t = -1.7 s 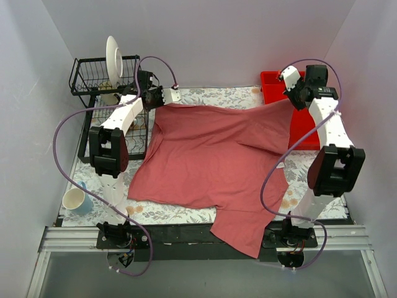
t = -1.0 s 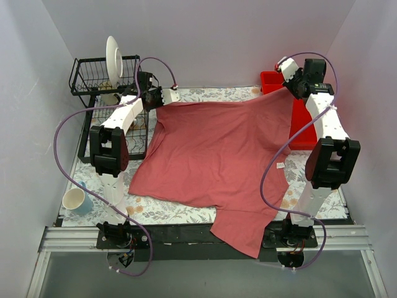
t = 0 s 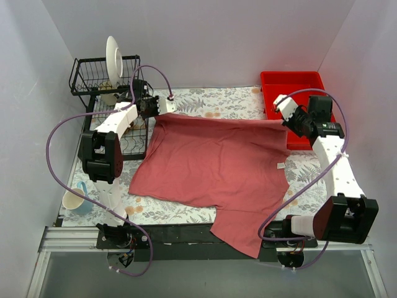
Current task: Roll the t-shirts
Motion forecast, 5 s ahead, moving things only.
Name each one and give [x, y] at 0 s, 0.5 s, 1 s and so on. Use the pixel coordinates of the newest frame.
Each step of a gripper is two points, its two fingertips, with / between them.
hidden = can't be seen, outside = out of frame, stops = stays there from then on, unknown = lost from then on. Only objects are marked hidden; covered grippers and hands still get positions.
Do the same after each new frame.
red t-shirt: [217, 170] [216, 174] [215, 177] [214, 179] [214, 179] [214, 178] [210, 182] [207, 184] stops
robot's left gripper: [154, 111]/[154, 113] [153, 126]/[153, 127] [152, 133]/[152, 135] [150, 119]/[151, 128] [174, 134]/[176, 140] [178, 184]/[180, 188] [165, 196]/[165, 200] [170, 179]/[171, 186] [174, 179]/[175, 185] [174, 180]/[176, 186] [172, 169]/[175, 177]
robot's right gripper: [294, 124]/[294, 124] [290, 146]/[290, 146] [284, 167]/[284, 167] [282, 174]/[285, 170] [280, 165]/[284, 162] [278, 160]/[281, 158] [267, 159]/[270, 156] [273, 156]/[277, 153] [275, 160]/[279, 157] [274, 166]/[279, 162] [279, 166]/[279, 166]

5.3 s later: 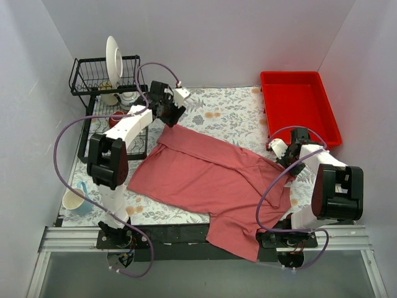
red t-shirt: [217, 185] [219, 185] [218, 185] [218, 185] [218, 185] [218, 185] [220, 182] [228, 165] [238, 139] [238, 131] [239, 122]
robot's left gripper: [170, 116]/[178, 123] [171, 111]/[180, 118] [166, 119]/[174, 123] [172, 123]/[178, 127] [173, 120]/[178, 124] [174, 122]/[178, 124] [174, 124]/[175, 125] [164, 106]/[165, 107] [154, 95]/[155, 96] [137, 86]/[139, 87] [131, 86]/[133, 87]
robot's right gripper: [294, 174]/[294, 174] [297, 175]/[297, 175] [297, 174]/[297, 174] [297, 174]/[297, 174] [297, 174]/[297, 174] [296, 172]/[296, 172] [296, 170]/[296, 170] [305, 137]/[305, 137] [325, 100]/[325, 100] [344, 79]/[344, 79] [344, 66]/[344, 66]

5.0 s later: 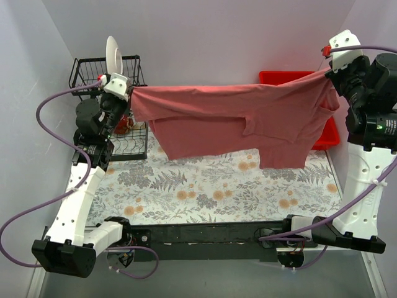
red t-shirt: [239, 121] [225, 111] [193, 142] [205, 130] [218, 117] [193, 137] [189, 168] [209, 175] [221, 171] [223, 167] [225, 165]
robot's left gripper: [131, 85]/[132, 86] [99, 73]/[101, 74] [78, 69]/[80, 70] [102, 89]/[104, 90] [104, 85]/[107, 86] [73, 82]/[76, 82] [48, 88]/[51, 89] [140, 128]/[141, 129] [151, 118]/[152, 119] [155, 117]/[156, 118] [153, 107]/[160, 112]
robot's right gripper: [344, 65]/[344, 65] [341, 73]/[341, 73] [311, 100]/[311, 100] [312, 100]/[312, 100] [315, 93]/[315, 93] [309, 109]/[309, 109] [321, 126]/[321, 126] [290, 151]/[290, 151] [298, 136]/[298, 136] [298, 130]/[298, 130] [301, 125]/[305, 124]

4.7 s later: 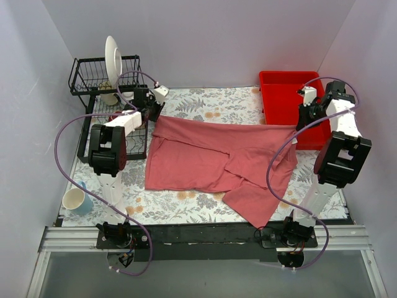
robot's left gripper: [155, 112]/[159, 115] [154, 109]/[164, 114] [179, 131]/[187, 141] [168, 145]/[175, 153] [164, 136]/[171, 142] [156, 134]/[164, 140] [159, 127]/[164, 130] [160, 134]/[164, 137] [158, 137]/[159, 137] [156, 136]/[159, 137] [160, 133]/[162, 134]
robot's right gripper: [298, 128]/[299, 128] [302, 123]/[308, 121] [273, 162]/[277, 155] [267, 163]/[271, 157] [256, 151]/[258, 147] [253, 150]/[254, 148] [254, 149]/[254, 147] stops

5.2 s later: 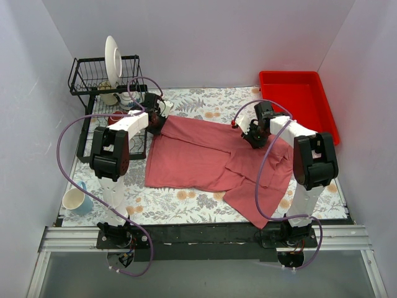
robot's left gripper: [157, 134]/[158, 134] [159, 135]/[162, 137] [160, 133]/[165, 136] [161, 135]/[164, 136] [158, 134]/[160, 134] [154, 132]/[155, 132] [149, 125]/[155, 128] [151, 124]/[158, 126] [157, 127]/[161, 128] [164, 115]/[165, 115] [168, 112]/[177, 116]

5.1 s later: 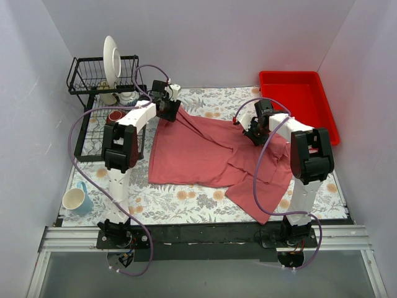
robot's left gripper: [167, 116]/[176, 119] [178, 113]/[179, 114] [170, 119]/[171, 120] [160, 115]/[162, 115] [171, 100]/[180, 102] [173, 107]/[181, 108] [176, 104]/[178, 104] [171, 101]/[173, 101] [165, 118]/[166, 118] [155, 127]/[162, 128] [165, 107]/[169, 108]

